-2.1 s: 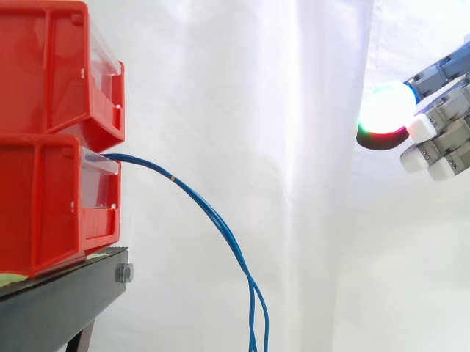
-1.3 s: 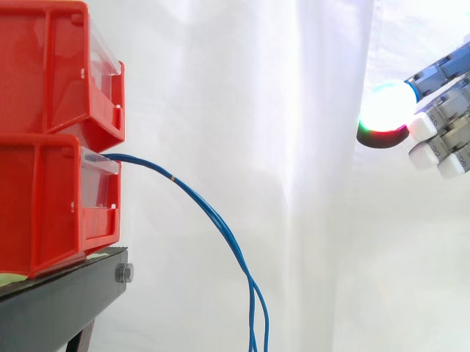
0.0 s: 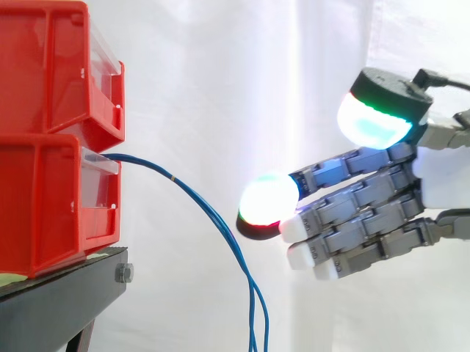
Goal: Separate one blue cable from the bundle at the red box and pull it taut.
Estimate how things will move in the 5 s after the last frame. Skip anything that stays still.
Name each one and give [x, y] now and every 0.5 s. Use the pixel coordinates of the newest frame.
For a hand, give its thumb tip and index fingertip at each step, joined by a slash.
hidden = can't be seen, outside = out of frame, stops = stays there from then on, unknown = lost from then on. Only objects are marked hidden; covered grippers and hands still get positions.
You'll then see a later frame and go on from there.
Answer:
plain blue cable: [221, 225] [221, 225] [221, 225] [221, 225] [222, 225] [222, 225] [222, 225] [222, 224] [226, 221] [239, 215] [254, 209]
blue cable with yellow band: [223, 224] [223, 224] [223, 224] [224, 224] [225, 224] [225, 223] [225, 223] [225, 223] [228, 221] [242, 214] [253, 205]
plain blue cable: [220, 227] [220, 227] [220, 227] [220, 227] [220, 227] [221, 227] [221, 226] [221, 226] [225, 223] [237, 214] [249, 204]
five-fingered robot hand: [363, 132]/[264, 197] [331, 143]/[240, 202] [308, 190]/[214, 249] [295, 202]/[190, 263] [288, 196]/[182, 253] [276, 189]/[179, 237] [269, 188]/[179, 232] [265, 184]/[181, 225] [263, 183]/[190, 222] [257, 177]/[195, 210] [253, 168]/[203, 198]

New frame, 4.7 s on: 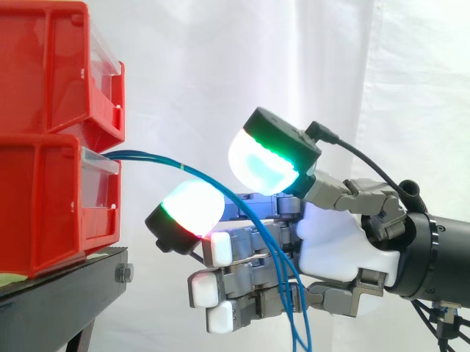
plain blue cable: [247, 212] [260, 206] [262, 206] [254, 211] [256, 210] [256, 210] [252, 210] [247, 210] [244, 208] [245, 210] [248, 210]
blue cable with yellow band: [249, 210] [257, 201] [258, 201] [251, 207] [253, 208] [253, 205] [250, 204] [248, 205] [243, 205] [245, 206] [248, 205]
plain blue cable: [244, 210] [253, 199] [252, 197] [245, 203] [248, 204] [249, 203] [245, 203] [242, 204] [240, 203] [241, 206] [244, 206]
five-fingered robot hand: [253, 173]/[198, 203] [252, 163]/[207, 194] [244, 170]/[211, 191] [246, 184]/[214, 199] [257, 192]/[216, 202] [248, 183]/[215, 202] [241, 170]/[209, 201] [241, 159]/[202, 200] [234, 174]/[201, 197] [237, 160]/[204, 202] [239, 155]/[209, 205]

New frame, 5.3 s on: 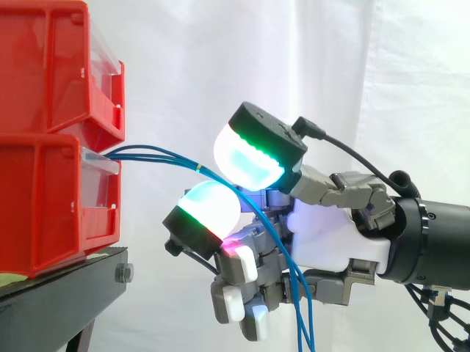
plain blue cable: [253, 208] [257, 205] [264, 203] [260, 204] [256, 205] [256, 205] [260, 202] [261, 199] [258, 198] [256, 196] [264, 194]
blue cable with yellow band: [251, 202] [256, 199] [259, 197] [258, 198] [256, 199] [252, 200] [247, 202] [250, 198] [250, 196] [246, 199] [250, 196]
plain blue cable: [248, 202] [252, 199] [254, 194] [253, 197] [253, 200] [249, 201] [244, 202] [246, 198] [246, 196] [242, 196] [245, 194]
five-fingered robot hand: [239, 167]/[214, 203] [235, 161]/[216, 199] [228, 159]/[219, 194] [233, 163]/[218, 195] [238, 168]/[218, 196] [242, 174]/[216, 196] [247, 182]/[213, 193] [241, 172]/[211, 190] [235, 163]/[209, 188] [242, 174]/[206, 186] [252, 180]/[206, 183]

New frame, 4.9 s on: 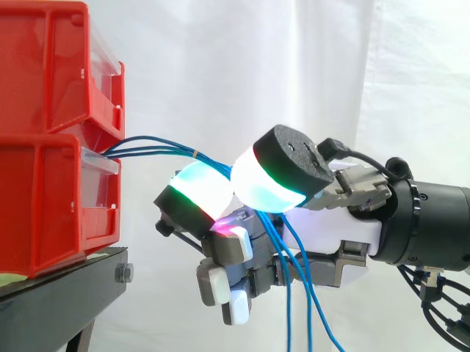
plain blue cable: [264, 194] [264, 194] [254, 196] [248, 197] [251, 199] [250, 203] [258, 202] [256, 202] stops
plain blue cable: [245, 195] [248, 188] [244, 189] [243, 188] [246, 193] [245, 198] [251, 197] stops
five-fingered robot hand: [256, 190]/[206, 183] [234, 139]/[206, 180] [234, 151]/[205, 177] [233, 155]/[207, 176] [225, 151]/[204, 179] [218, 153]/[200, 183] [211, 149]/[205, 184] [226, 122]/[206, 184] [214, 143]/[206, 185] [214, 154]/[205, 185] [222, 159]/[204, 184]

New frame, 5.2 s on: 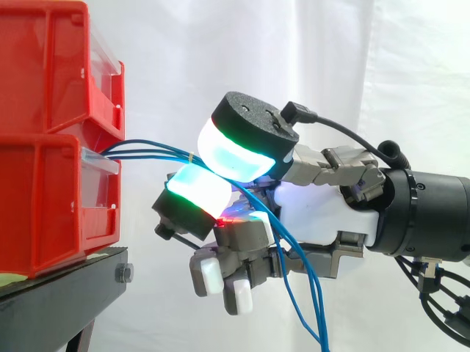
blue cable with yellow band: [255, 198] [254, 194] [255, 191] [263, 188] [265, 189] [266, 189] [266, 192] [267, 194] [264, 191] [261, 194] [258, 195]
plain blue cable: [253, 199] [251, 196] [251, 192] [258, 190] [259, 190] [254, 193] [253, 195] [253, 195] [250, 194] [246, 197] [237, 204]
five-fingered robot hand: [225, 161]/[204, 183] [230, 159]/[205, 178] [233, 147]/[207, 174] [231, 114]/[210, 171] [240, 142]/[208, 177] [231, 144]/[206, 180] [217, 143]/[205, 181] [215, 141]/[204, 181] [220, 140]/[203, 181] [223, 156]/[202, 182] [220, 152]/[201, 181]

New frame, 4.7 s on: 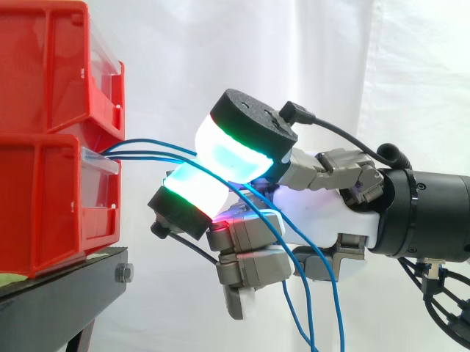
plain blue cable: [250, 204] [254, 203] [258, 202] [260, 201] [259, 202] [258, 202] [257, 203] [256, 203] [248, 205] [255, 200] [274, 191]
blue cable with yellow band: [259, 196] [257, 194] [255, 192] [249, 195] [237, 203] [225, 211] [222, 214] [219, 216] stops
plain blue cable: [245, 199] [232, 208] [219, 217] [210, 225] [205, 231] [201, 237] [198, 239] [195, 242] stops
five-fingered robot hand: [222, 161]/[201, 183] [219, 146]/[201, 180] [216, 130]/[201, 177] [217, 132]/[199, 176] [226, 160]/[195, 177] [235, 188]/[191, 177] [239, 185]/[192, 177] [244, 183]/[193, 177] [235, 157]/[190, 187] [227, 122]/[189, 182] [225, 96]/[189, 164]

